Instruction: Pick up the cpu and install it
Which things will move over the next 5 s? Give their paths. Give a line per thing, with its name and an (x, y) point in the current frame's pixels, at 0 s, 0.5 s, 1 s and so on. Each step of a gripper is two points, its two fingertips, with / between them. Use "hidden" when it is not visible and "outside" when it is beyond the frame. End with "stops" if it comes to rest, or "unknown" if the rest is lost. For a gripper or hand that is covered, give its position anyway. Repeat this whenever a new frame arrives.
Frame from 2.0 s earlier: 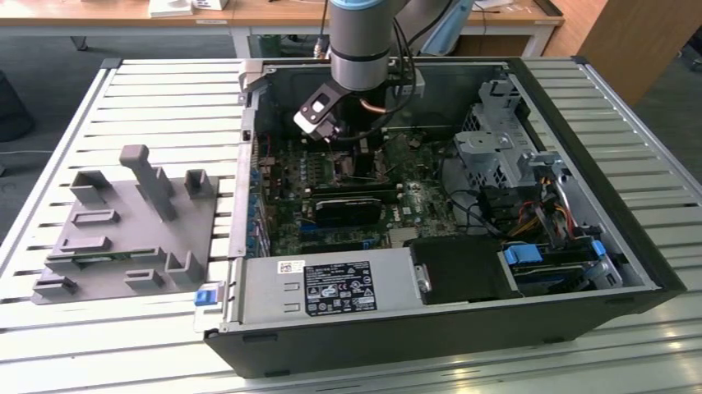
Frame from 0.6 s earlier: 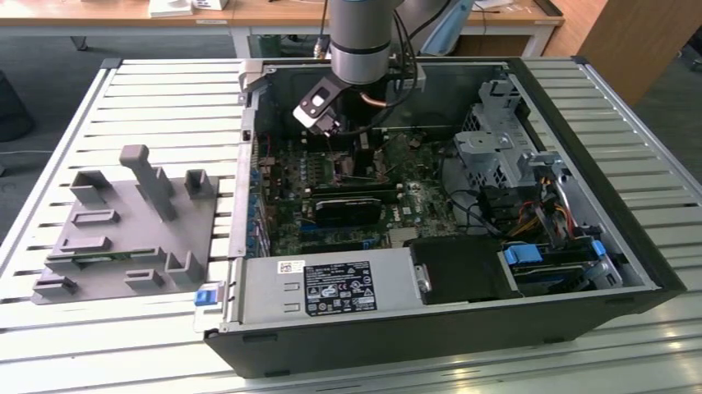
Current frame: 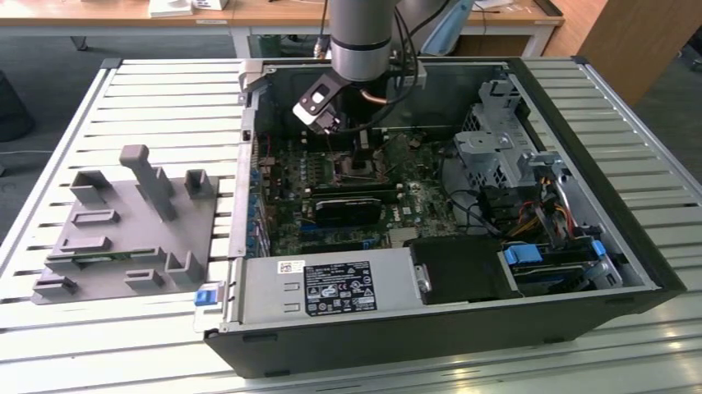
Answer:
gripper: (359, 174)/(357, 163) (358, 170)/(358, 166) (358, 167)/(358, 167) (358, 166)/(358, 166) (358, 165)/(358, 164) stops

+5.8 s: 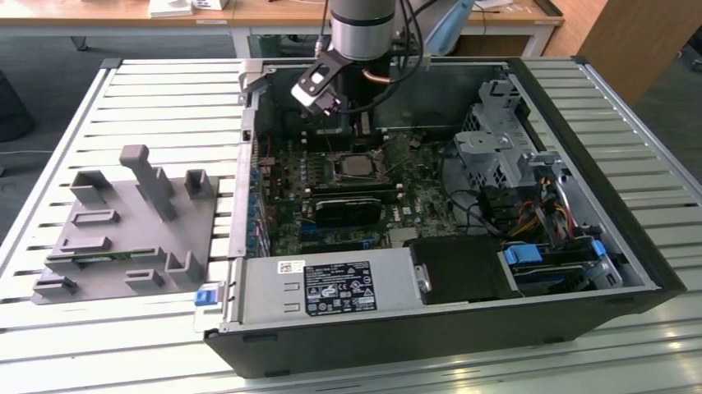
gripper: (359, 157)/(359, 156) (359, 155)/(359, 155) (359, 152)/(359, 152) (360, 147)/(360, 147) (361, 139)/(361, 139) (361, 132)/(361, 132) (362, 134)/(362, 134) (364, 136)/(364, 136) (371, 136)/(371, 136) (373, 136)/(373, 136) (377, 136)/(377, 136)

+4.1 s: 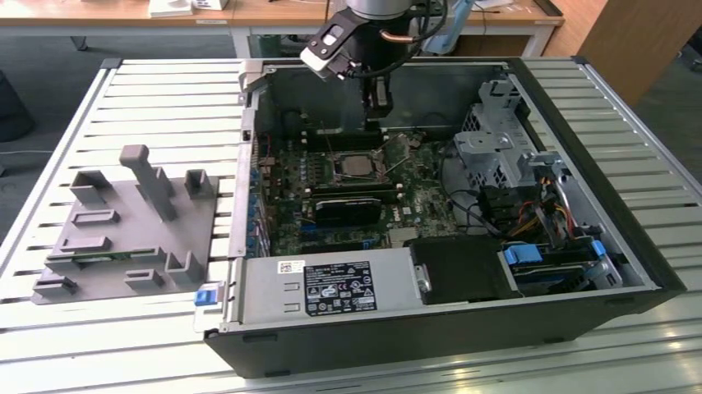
gripper: (371, 136)/(371, 136) (374, 136)/(374, 136) (379, 136)/(379, 135) (389, 136)/(389, 136) (394, 138)/(394, 138) (395, 139)/(395, 139) (396, 140)/(396, 139) (399, 140)/(399, 140) (407, 141)/(407, 141) (410, 144)/(410, 143) (413, 145)/(413, 145)

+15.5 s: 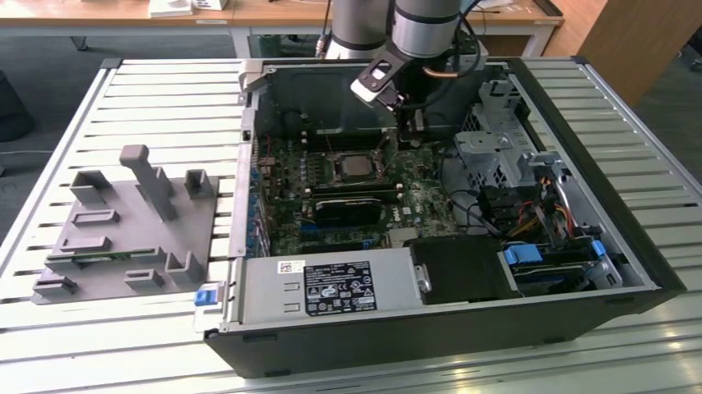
metal CPU socket retention bracket: (386, 151) (385, 151) (383, 150) (382, 150) (380, 150) (377, 150) (374, 151) (371, 151) (368, 153) stops
gripper: (401, 154)/(401, 153) (400, 153)/(400, 153) (399, 152)/(399, 152) (398, 151)/(398, 151) (393, 151)/(393, 151) (387, 152)/(387, 151) (382, 152)/(382, 152) (378, 152)/(378, 152) (373, 153)/(373, 152) (370, 154)/(370, 153) (367, 155)/(367, 155)

